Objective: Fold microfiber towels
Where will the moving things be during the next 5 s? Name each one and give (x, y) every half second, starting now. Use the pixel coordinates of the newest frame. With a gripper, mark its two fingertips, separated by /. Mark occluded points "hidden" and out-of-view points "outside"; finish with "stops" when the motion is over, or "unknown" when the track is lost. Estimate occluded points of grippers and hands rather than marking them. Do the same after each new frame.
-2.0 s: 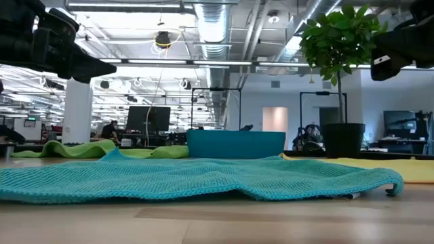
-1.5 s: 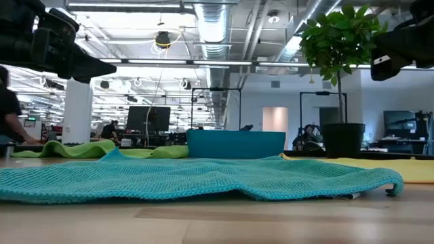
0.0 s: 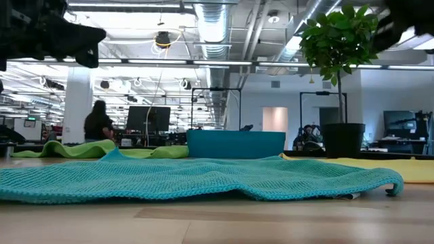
robot's left gripper: (106, 33)/(106, 33) (110, 41)/(110, 41) (124, 39)/(124, 39) (145, 60)/(145, 60) (140, 83)/(140, 83) (138, 81)/(138, 81) stops
robot's right gripper: outside outside outside (361, 9)/(361, 9) (335, 49)/(335, 52) (306, 60)/(308, 75) (264, 104)/(274, 116) (261, 149)/(272, 157) (263, 154)/(273, 161) (265, 158)/(276, 163) (267, 160)/(275, 164)

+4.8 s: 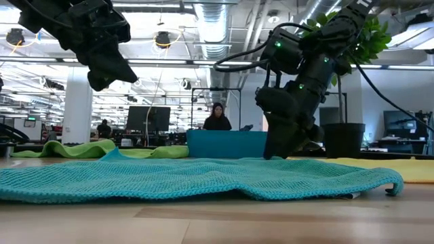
teal microfiber towel: (195, 178) (192, 176) (189, 175) (188, 174) (188, 174) (188, 174) (188, 173) (187, 167) stops
robot's left gripper: (136, 80)/(136, 80) (132, 87)/(132, 87) (121, 102)/(124, 95) (101, 136)/(108, 129) (99, 157)/(106, 152) (102, 162)/(110, 159) (124, 148)/(124, 148) (131, 130)/(131, 130) (109, 113)/(109, 113) (94, 128)/(94, 128) (60, 110)/(60, 110)
robot's right gripper: (266, 161)/(276, 166) (260, 157)/(261, 157) (257, 154)/(257, 154) (255, 152)/(255, 152) (255, 152)/(255, 152) (255, 152)/(255, 152) (254, 151)/(255, 152) (253, 144)/(254, 144) (272, 136)/(272, 136) (286, 129)/(285, 129) (320, 128)/(319, 128)

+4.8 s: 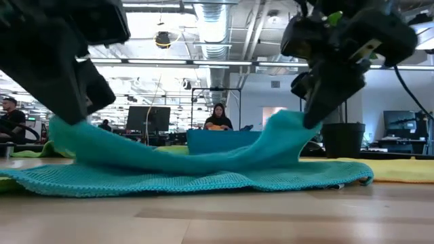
teal microfiber towel: (186, 166) (184, 161) (186, 164) (190, 173) (190, 173) (190, 173) (185, 171) (195, 164) (233, 160) (263, 157) (277, 156)
robot's left gripper: (77, 120)/(77, 120) (61, 117)/(61, 117) (67, 126)/(54, 110) (95, 132)/(85, 114) (92, 161)/(97, 154) (82, 167)/(85, 156) (87, 163)/(87, 162) (149, 107)/(150, 107) (195, 117)/(195, 116) (258, 110)/(258, 110) (274, 115)/(274, 114)
robot's right gripper: (308, 126)/(307, 126) (324, 129)/(323, 130) (329, 128)/(320, 131) (330, 113)/(311, 122) (321, 80)/(302, 94) (323, 83)/(303, 95) (324, 87)/(304, 98) (328, 97)/(309, 105) (334, 101)/(314, 108) (337, 103)/(317, 110) (340, 93)/(320, 101)

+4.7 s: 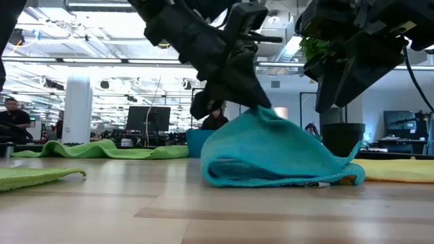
teal microfiber towel: (275, 153) (279, 158) (280, 155) (279, 161) stops
robot's left gripper: (269, 108)/(269, 108) (273, 118)/(273, 118) (280, 111)/(281, 109) (280, 109)/(288, 96) (203, 137)/(213, 129) (190, 152)/(204, 143) (203, 163)/(219, 150) (197, 170)/(212, 157) (200, 150)/(214, 136) (209, 158)/(224, 144) (221, 170)/(235, 156)
robot's right gripper: (339, 105)/(319, 111) (340, 85)/(320, 94) (340, 85)/(320, 95) (340, 86)/(320, 95) (340, 85)/(320, 95) (341, 86)/(320, 95) (344, 85)/(322, 94) stops

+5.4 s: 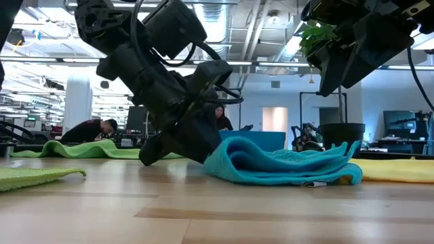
teal microfiber towel: (278, 163) (269, 161) (255, 150) (252, 137) (249, 126) (240, 113) (239, 118) (246, 117) (245, 123) (254, 120) (242, 133)
robot's left gripper: (221, 170)/(225, 166) (224, 154)/(224, 154) (231, 140)/(231, 140) (239, 117)/(239, 117) (239, 100)/(239, 100) (228, 94)/(228, 94) (228, 104)/(228, 104) (234, 104)/(234, 104) (236, 110)/(236, 110) (246, 110)/(246, 110) (231, 127)/(231, 127)
robot's right gripper: (345, 86)/(322, 95) (345, 86)/(322, 95) (331, 90)/(314, 95) (311, 92)/(302, 92) (307, 91)/(300, 91) (307, 91)/(300, 91) (304, 92)/(298, 91) (303, 93)/(297, 91) (303, 96)/(298, 94) (298, 95)/(296, 91) (296, 94)/(295, 90)

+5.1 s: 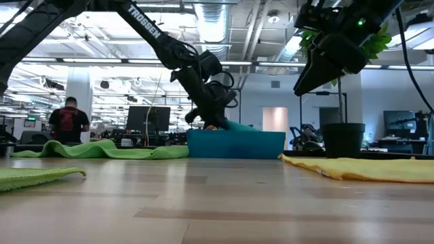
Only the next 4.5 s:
robot's left gripper: (226, 130)/(226, 130) (221, 132)/(223, 132) (215, 129)/(223, 128) (225, 124)/(230, 122) (223, 121)/(228, 117) (214, 99)/(218, 95) (211, 82)/(215, 77) stops
robot's right gripper: (296, 94)/(295, 90) (296, 94)/(295, 89) (296, 94)/(295, 89) (296, 94)/(295, 89) (275, 92)/(277, 89) (251, 96)/(256, 100) (238, 125)/(246, 128) (238, 139)/(247, 141) (239, 141)/(249, 143) (240, 141)/(245, 142)

